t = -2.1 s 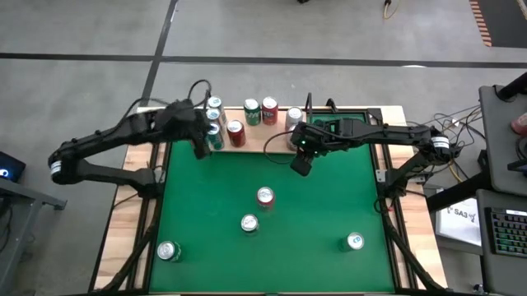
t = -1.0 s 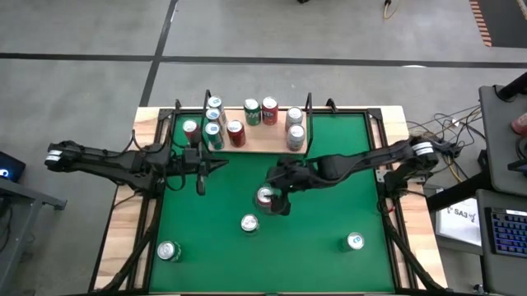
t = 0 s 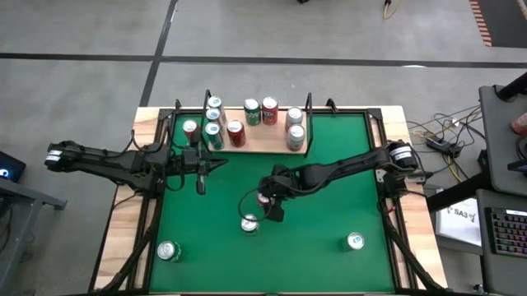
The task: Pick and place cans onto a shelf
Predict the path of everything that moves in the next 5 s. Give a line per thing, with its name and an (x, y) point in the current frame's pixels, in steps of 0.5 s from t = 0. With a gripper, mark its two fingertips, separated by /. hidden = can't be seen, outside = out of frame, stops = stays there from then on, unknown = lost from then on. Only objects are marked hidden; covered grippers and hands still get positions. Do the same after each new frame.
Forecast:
red soda can: (265, 200) (265, 200) (259, 183) (261, 164) (262, 145) (265, 137) (266, 137) (267, 138) (267, 139) (268, 137) (269, 134)
robot's right gripper: (263, 207)/(267, 187) (264, 205)/(266, 190) (259, 189)/(262, 174) (250, 155)/(252, 139) (257, 141)/(260, 126) (264, 138)/(269, 125) (262, 137)/(269, 125) (261, 138)/(268, 125) (263, 140)/(270, 127) (265, 139)/(272, 124) (257, 138)/(264, 123)

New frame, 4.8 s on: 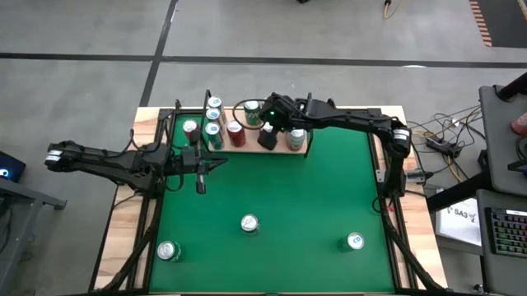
robot's right gripper: (260, 132)/(269, 117) (266, 149)/(269, 141) (270, 137)/(270, 137) (273, 131)/(273, 131) (264, 134)/(264, 134) (256, 129)/(256, 129) (261, 132)/(261, 132) (264, 128)/(264, 128) (265, 128)/(265, 127) (272, 130)/(272, 130) (273, 126)/(273, 126)

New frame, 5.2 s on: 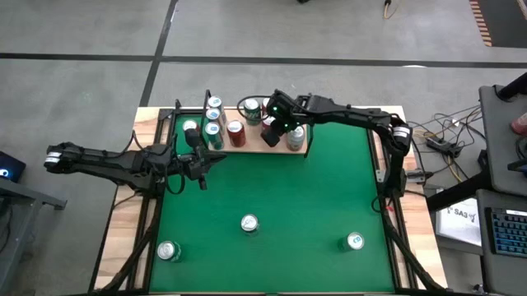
robot's left gripper: (226, 154)/(226, 154) (226, 154)/(226, 154) (226, 154)/(226, 154) (226, 155)/(226, 155) (227, 172)/(227, 172) (230, 190)/(230, 190) (231, 202)/(231, 202) (229, 208)/(229, 208) (224, 195)/(224, 195) (209, 186)/(209, 186) (212, 189)/(212, 189)
robot's right gripper: (272, 128)/(272, 128) (271, 126)/(271, 126) (272, 125)/(272, 125) (267, 147)/(267, 147) (263, 180)/(263, 180) (261, 209)/(261, 209) (263, 229)/(262, 226) (262, 235)/(262, 215) (252, 234)/(253, 211) (248, 231)/(250, 209) (250, 230)/(252, 208)

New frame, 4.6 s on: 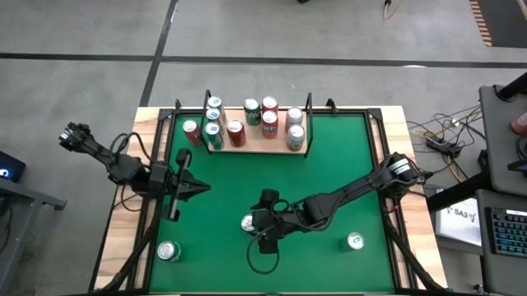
green soda can: (249, 225) (249, 225) (249, 225) (249, 225) (249, 224) (247, 224) (245, 223) (253, 213) (257, 197) (256, 184) (255, 176)
robot's left gripper: (209, 187)/(209, 187) (213, 189)/(213, 189) (213, 189)/(213, 189) (213, 189)/(213, 189) (213, 190)/(213, 190) (213, 190)/(213, 190) (215, 191)/(215, 191) (224, 199)/(224, 199) (233, 207)/(233, 207) (238, 194)/(238, 202) (239, 167)/(243, 186)
robot's right gripper: (249, 232)/(250, 209) (250, 230)/(252, 208) (250, 230)/(253, 208) (251, 234)/(253, 212) (250, 231)/(252, 210) (245, 233)/(246, 214) (244, 232)/(244, 216) (253, 220)/(252, 203) (258, 203)/(258, 185) (256, 188)/(255, 170) (255, 181)/(254, 164)

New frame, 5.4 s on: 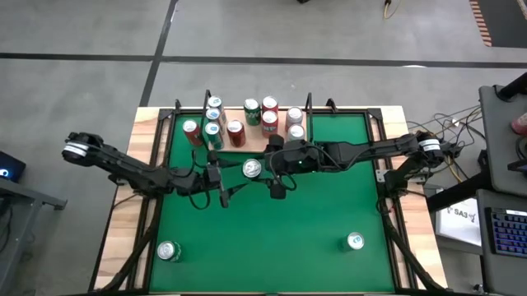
green soda can: (253, 173) (251, 176) (249, 175) (248, 174) (247, 174) (246, 169) (247, 167) (246, 165) (246, 164) (247, 164) (251, 157)
robot's left gripper: (243, 164)/(248, 182) (251, 167)/(256, 186) (251, 166)/(256, 186) (252, 164)/(257, 188) (251, 165)/(257, 181) (239, 153)/(249, 166) (245, 156)/(256, 168) (246, 154)/(257, 166) (246, 154)/(257, 166) (245, 152)/(259, 168) (239, 150)/(254, 168)
robot's right gripper: (252, 178)/(252, 160) (251, 180)/(250, 162) (250, 179)/(250, 162) (248, 178)/(248, 161) (248, 179)/(248, 161) (251, 172)/(255, 150) (246, 169)/(252, 149) (246, 168)/(253, 149) (243, 170)/(249, 150) (244, 166)/(249, 150) (250, 153)/(256, 136)

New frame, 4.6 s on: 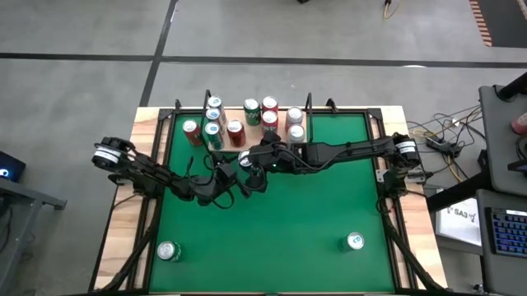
green soda can: (247, 164) (252, 156) (256, 147) (256, 144) stops
robot's left gripper: (245, 152)/(259, 169) (237, 148)/(251, 166) (215, 136)/(230, 157) (212, 132)/(223, 156) (212, 121)/(223, 142) (209, 115)/(222, 134) stops
robot's right gripper: (244, 166)/(249, 150) (251, 150)/(257, 134) (250, 147)/(256, 131) (249, 146)/(256, 133) (249, 144)/(258, 132) (248, 141)/(256, 129) stops

